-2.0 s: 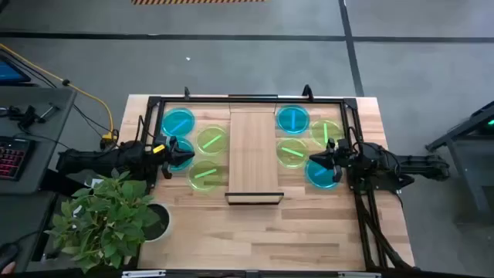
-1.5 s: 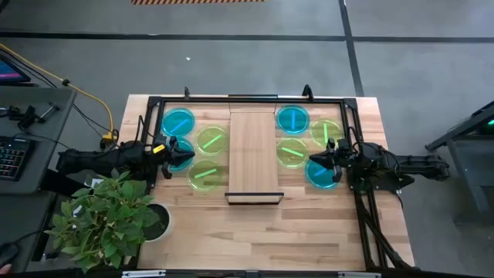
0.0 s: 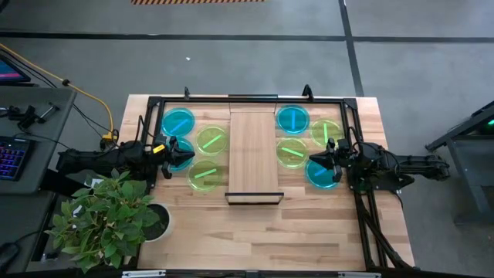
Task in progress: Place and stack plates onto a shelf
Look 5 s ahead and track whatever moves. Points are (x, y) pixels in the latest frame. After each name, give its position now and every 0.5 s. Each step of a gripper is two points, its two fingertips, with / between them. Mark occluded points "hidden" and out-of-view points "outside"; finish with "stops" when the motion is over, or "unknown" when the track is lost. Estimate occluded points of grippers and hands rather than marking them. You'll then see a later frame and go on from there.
robot's left gripper: (195, 154)/(195, 154) (195, 154)/(195, 154) (195, 154)/(195, 154) (195, 154)/(195, 154) (195, 154)/(195, 154) (195, 154)/(195, 154) (193, 142)/(193, 142) (195, 133)/(196, 135) (211, 128)/(214, 133) stops
robot's right gripper: (310, 157)/(310, 157) (310, 157)/(310, 157) (310, 157)/(310, 157) (310, 157)/(310, 157) (310, 157)/(310, 157) (321, 132)/(321, 132) (312, 131)/(316, 130) (306, 139)/(312, 137) (310, 141)/(315, 139) (308, 149)/(313, 148) (305, 151)/(310, 150)

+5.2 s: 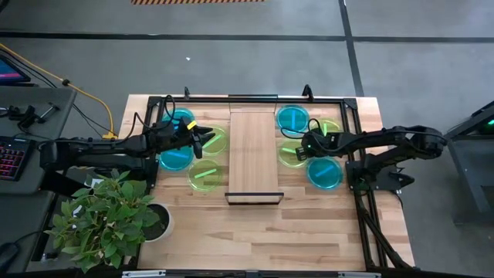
robot's right gripper: (306, 150)/(308, 149) (307, 148)/(307, 148) (314, 141)/(314, 141) (316, 134)/(316, 134) (317, 149)/(320, 148) (311, 150)/(318, 149) (306, 148)/(312, 148) (301, 151)/(307, 151) (305, 149)/(305, 149) (312, 143)/(312, 143) (315, 139)/(315, 139)

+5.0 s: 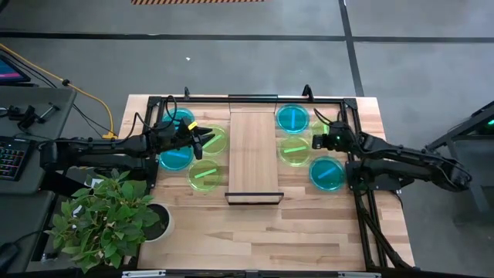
robot's right gripper: (315, 139)/(315, 139) (310, 149)/(315, 149) (303, 151)/(309, 151) (308, 150)/(308, 150) (311, 142)/(311, 142) (311, 142)/(311, 142) (309, 150)/(314, 150) (305, 152)/(311, 152) (301, 147)/(308, 147) (304, 145)/(308, 145) (307, 145)/(307, 145)

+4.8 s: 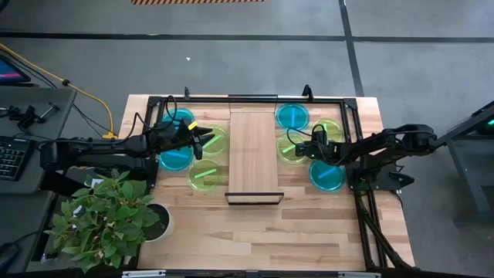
translucent green plate: (293, 149) (293, 150) (293, 147) (291, 138) (277, 134) (258, 132) (254, 131) stops
robot's right gripper: (307, 145)/(307, 145) (307, 144)/(307, 144) (308, 137)/(308, 137) (308, 128)/(308, 128) (293, 126)/(293, 126) (271, 121)/(271, 121) (267, 120)/(267, 120) (265, 117)/(268, 116) (258, 145)/(258, 144) (251, 148)/(251, 148) (255, 150)/(255, 150)

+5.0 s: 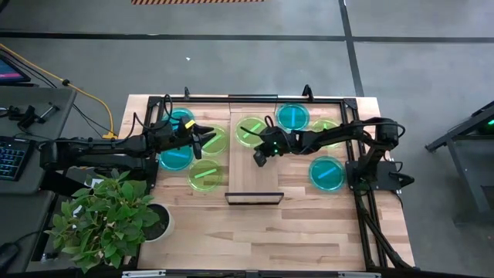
translucent blue plate: (178, 123) (178, 123) (178, 123) (178, 123) (178, 123) (178, 122) (179, 122) (180, 122) (180, 121) (198, 131) (221, 143)
robot's left gripper: (214, 129)/(216, 134) (214, 129)/(216, 134) (214, 134)/(216, 138) (201, 122)/(205, 126) (190, 126)/(194, 129) (187, 129)/(191, 132) (186, 132)/(190, 135) (184, 131)/(188, 134) (186, 132)/(186, 132) (188, 125)/(188, 125) (218, 141)/(218, 141)
robot's right gripper: (255, 150)/(255, 150) (256, 147)/(256, 147) (265, 131)/(265, 131) (283, 132)/(283, 132) (282, 127)/(282, 127) stops

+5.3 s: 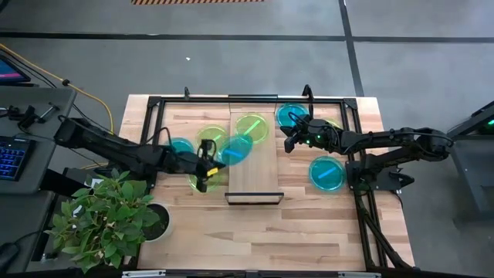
translucent blue plate: (235, 150) (245, 160) stops
robot's left gripper: (225, 166)/(225, 166) (233, 175)/(233, 175) (237, 174)/(237, 176) (237, 165)/(236, 171) (226, 150)/(226, 150) (226, 160)/(226, 160) (226, 161)/(226, 161) (228, 161)/(228, 161) (231, 160)/(231, 160) (225, 160)/(225, 160) (229, 162)/(229, 162)

